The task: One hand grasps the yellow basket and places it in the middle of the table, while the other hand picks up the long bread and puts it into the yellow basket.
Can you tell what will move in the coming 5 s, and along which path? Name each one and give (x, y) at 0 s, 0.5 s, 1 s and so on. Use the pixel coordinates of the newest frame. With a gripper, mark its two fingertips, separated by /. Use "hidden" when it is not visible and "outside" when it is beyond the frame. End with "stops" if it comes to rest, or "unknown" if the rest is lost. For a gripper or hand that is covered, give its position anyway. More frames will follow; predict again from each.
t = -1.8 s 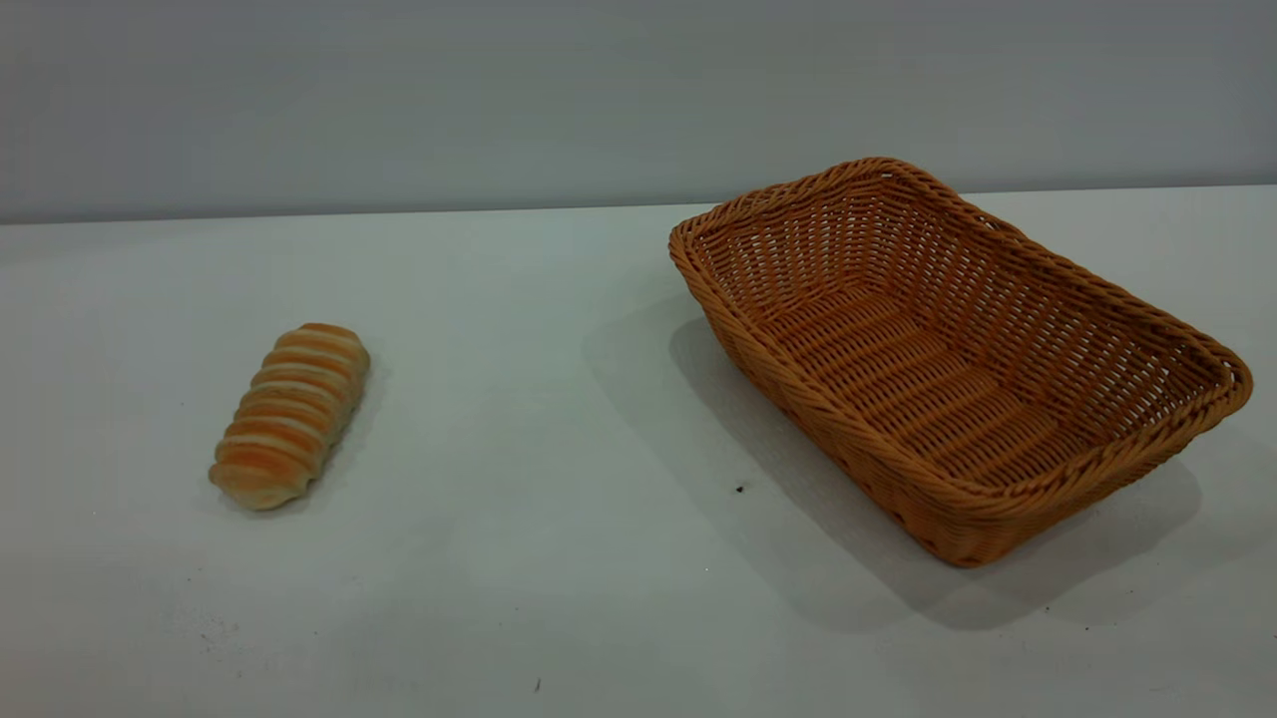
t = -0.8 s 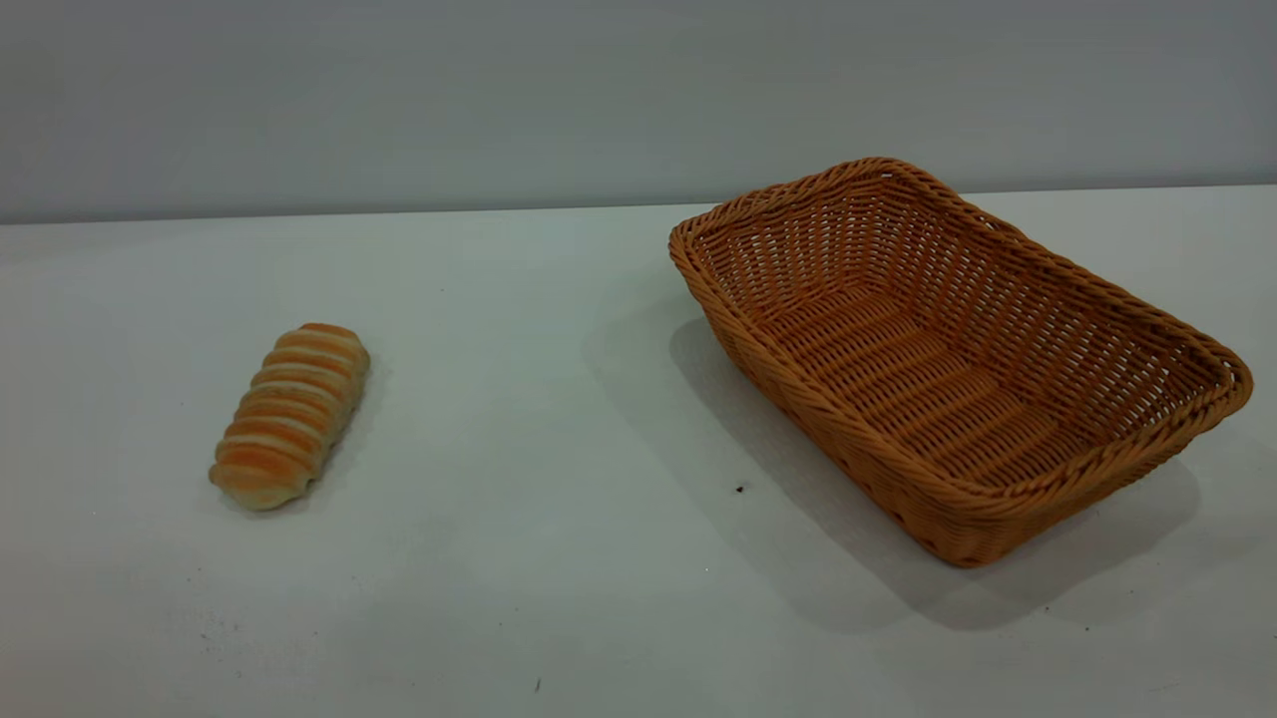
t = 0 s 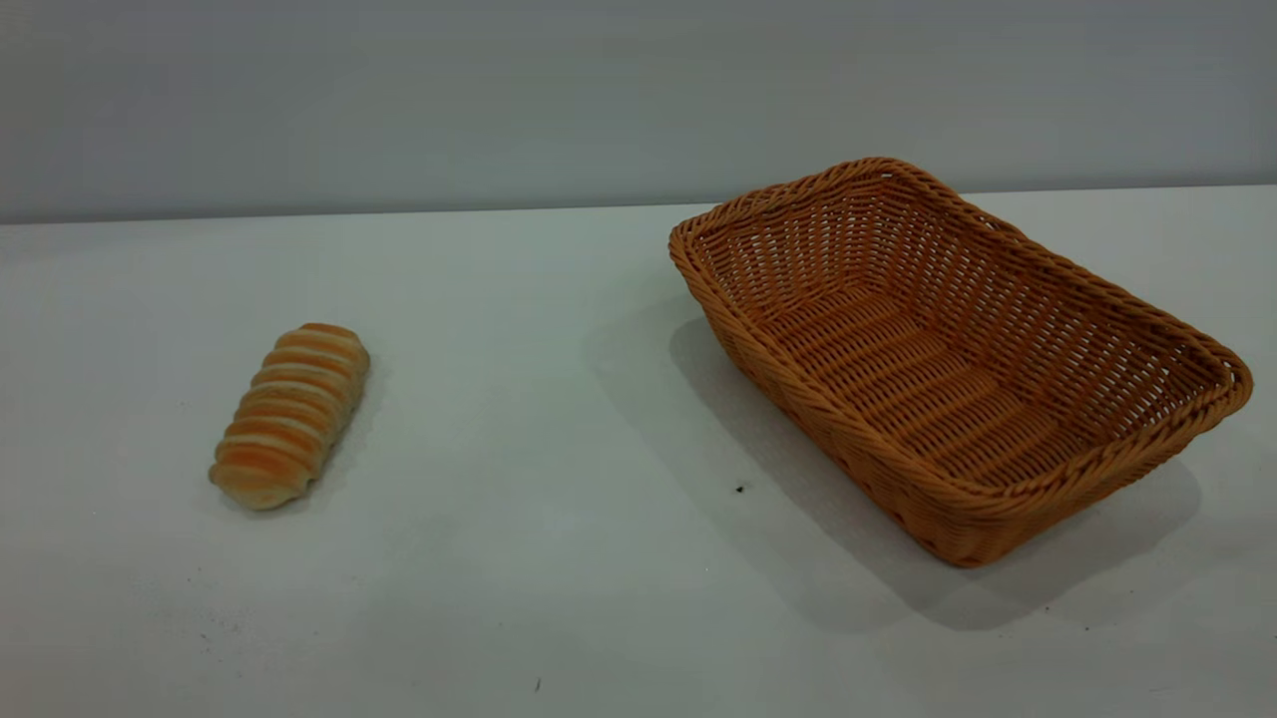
woven wicker basket: (958, 363) (958, 363) (958, 363) (958, 363) (958, 363) (958, 363) (896, 350) (752, 375) (671, 406) stops
robot's right gripper: outside outside outside outside (1120, 429)/(1189, 487) (1108, 440)/(1165, 497) (1082, 446)/(1117, 483) (974, 409)/(986, 417) (895, 384)/(908, 389) (869, 384)/(929, 405) (979, 263)/(1048, 282)

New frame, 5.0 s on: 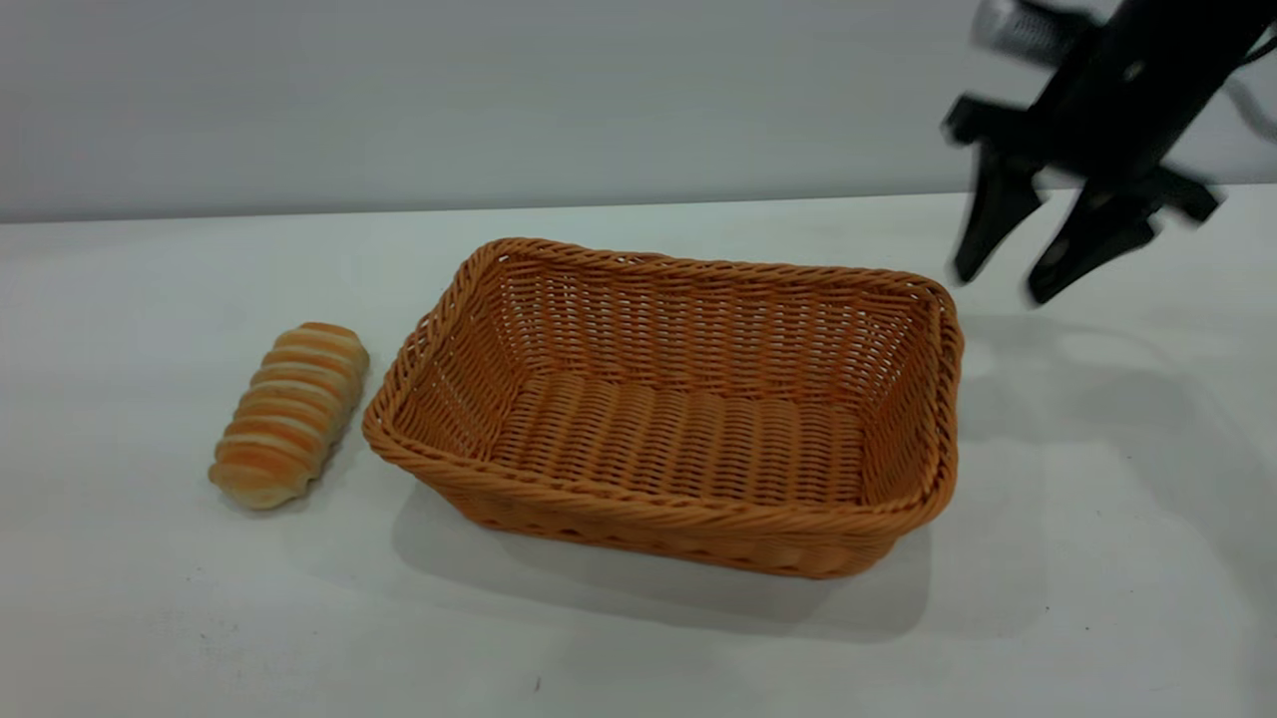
long ridged bread: (289, 415) (289, 415) (289, 415) (282, 408) (275, 401) (337, 335) (477, 222) (533, 417) stops
robot's left gripper: outside outside outside (187, 376)/(266, 384) (242, 473)/(298, 483) (197, 226)/(208, 227) (431, 272)/(441, 276) (400, 236)/(474, 269) outside outside outside
robot's right gripper: (961, 272)/(1029, 292) (1201, 115)/outside outside outside outside outside outside outside outside outside outside

